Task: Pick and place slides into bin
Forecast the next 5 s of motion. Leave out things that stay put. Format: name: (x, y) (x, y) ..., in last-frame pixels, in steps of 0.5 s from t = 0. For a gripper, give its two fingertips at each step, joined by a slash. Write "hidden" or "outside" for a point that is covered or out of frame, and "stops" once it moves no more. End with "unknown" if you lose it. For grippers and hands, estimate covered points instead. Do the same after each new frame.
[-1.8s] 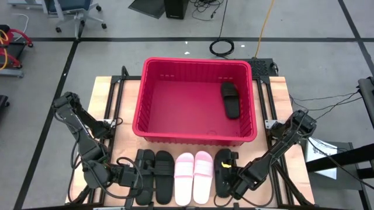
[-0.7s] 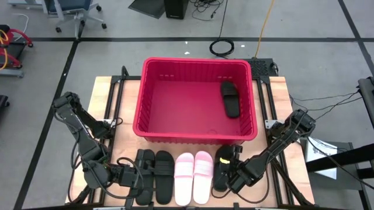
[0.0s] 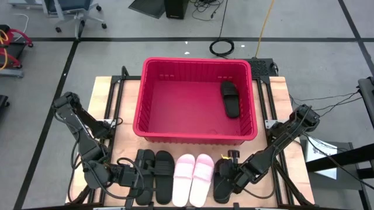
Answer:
black slide sandal: (223, 181) (220, 197) (216, 186) (216, 161) (216, 133) (221, 117) (225, 100) (227, 107) (230, 112) stops
pink slide sandal: (183, 180) (175, 181) stops
black slide sandal: (164, 177) (155, 178) stops
black slide sandal: (144, 177) (135, 177) stops
robot's left gripper: (163, 174)/(160, 190) (163, 171)/(161, 186) (166, 146)/(165, 161) (165, 122)/(166, 136) (162, 96)/(163, 110) (156, 81)/(158, 93) (156, 74)/(159, 86) (153, 67)/(157, 78) (152, 64)/(156, 74) stops
robot's right gripper: (223, 174)/(223, 174) (211, 187)/(211, 187) (208, 178)/(208, 178) (212, 150)/(212, 150) (215, 110)/(215, 110) (220, 92)/(220, 92) (225, 87)/(225, 87) (229, 93)/(229, 93) (229, 101)/(229, 101) (230, 102)/(230, 102) (232, 102)/(232, 101)

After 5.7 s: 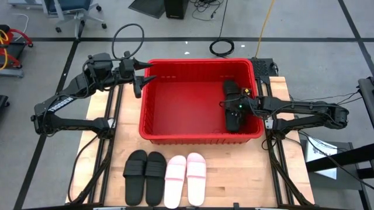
robot's left gripper: (152, 65)/(156, 76) (152, 65)/(156, 76) (153, 66)/(156, 76) (157, 77)/(157, 89) (159, 102)/(154, 115) (160, 131)/(155, 145) (165, 162)/(160, 176) (160, 181)/(155, 196) (157, 190)/(151, 206) (152, 198)/outside (150, 199)/outside
robot's right gripper: (233, 104)/(234, 99) (234, 106)/(235, 99) (232, 106)/(234, 99) (219, 103)/(221, 96) (211, 117)/(212, 109) (212, 141)/(211, 132) (212, 166)/(210, 157) (215, 187)/(211, 177) (209, 198)/(205, 188) (194, 206)/(191, 197) (195, 185)/(194, 177)

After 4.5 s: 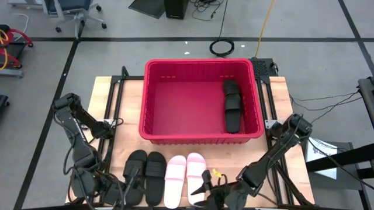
pink slide sandal: (196, 179) (196, 179) (196, 179) (197, 178) (197, 174) (197, 170) (197, 172) (198, 178) (197, 186) (196, 195) (200, 200)
robot's right gripper: (193, 205)/(190, 196) (196, 184)/(195, 176) (196, 184)/(195, 176) (196, 176)/(195, 169) (196, 169)/(196, 163) (197, 164)/(197, 163) (197, 167)/(197, 166) (198, 169)/(198, 169) (198, 177)/(198, 176) (195, 189)/(195, 189) (195, 196)/(195, 196)

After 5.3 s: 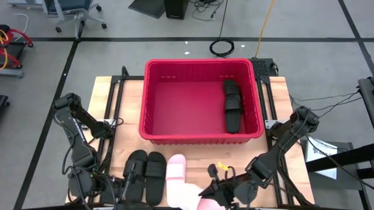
pink slide sandal: (203, 202) (205, 191) (193, 167) (193, 134) (198, 107) (204, 94) (209, 92) (211, 95) (212, 96) stops
robot's left gripper: (152, 189)/(148, 205) (160, 173)/(157, 188) (163, 154)/(162, 168) (152, 107)/(152, 120) (152, 80)/(154, 92) (160, 64)/(162, 74) stops
robot's right gripper: (199, 197)/(199, 197) (200, 184)/(200, 184) (193, 158)/(193, 158) (192, 124)/(192, 124) (198, 92)/(198, 92) (204, 81)/(204, 81) (211, 81)/(211, 81) (213, 82)/(213, 82) (213, 85)/(213, 85) stops

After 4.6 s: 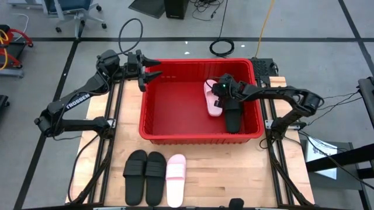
robot's left gripper: (160, 63)/(162, 72) (160, 63)/(162, 73) (160, 63)/(162, 73) (160, 64)/(162, 73) (161, 64)/(162, 73) (161, 65)/(162, 74) (160, 76)/(159, 87) (157, 104)/(152, 116) (161, 143)/(154, 156) (157, 164)/(151, 178) (155, 177)/(148, 192)
robot's right gripper: (213, 86)/(213, 86) (214, 86)/(214, 86) (213, 84)/(213, 83) (212, 88)/(214, 83) (210, 92)/(213, 84) (206, 93)/(208, 86) (202, 92)/(204, 84) (202, 111)/(203, 101) (208, 150)/(205, 139) (213, 177)/(208, 165) (209, 189)/(204, 177)

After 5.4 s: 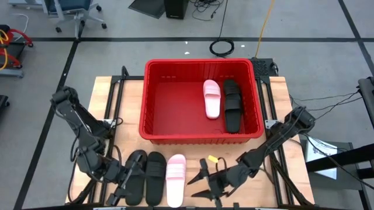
robot's left gripper: (152, 182)/(144, 197) (157, 189)/(151, 204) (167, 185)/(162, 199) (178, 196)/(175, 209) (180, 188)/(178, 199) (174, 176)/(174, 186) (171, 171)/(171, 181) (169, 169)/(169, 178) (170, 160)/(172, 169) (171, 164)/(171, 166) (173, 166)/(173, 167)
robot's right gripper: (191, 196)/(187, 185) (196, 202)/(193, 190) (203, 203)/(201, 191) (202, 203)/(200, 190) (203, 203)/(201, 191) (203, 203)/(201, 191) (203, 203)/(201, 191) (203, 203)/(201, 191) (203, 203)/(201, 191) (203, 203)/(201, 191) (201, 194)/(201, 181)

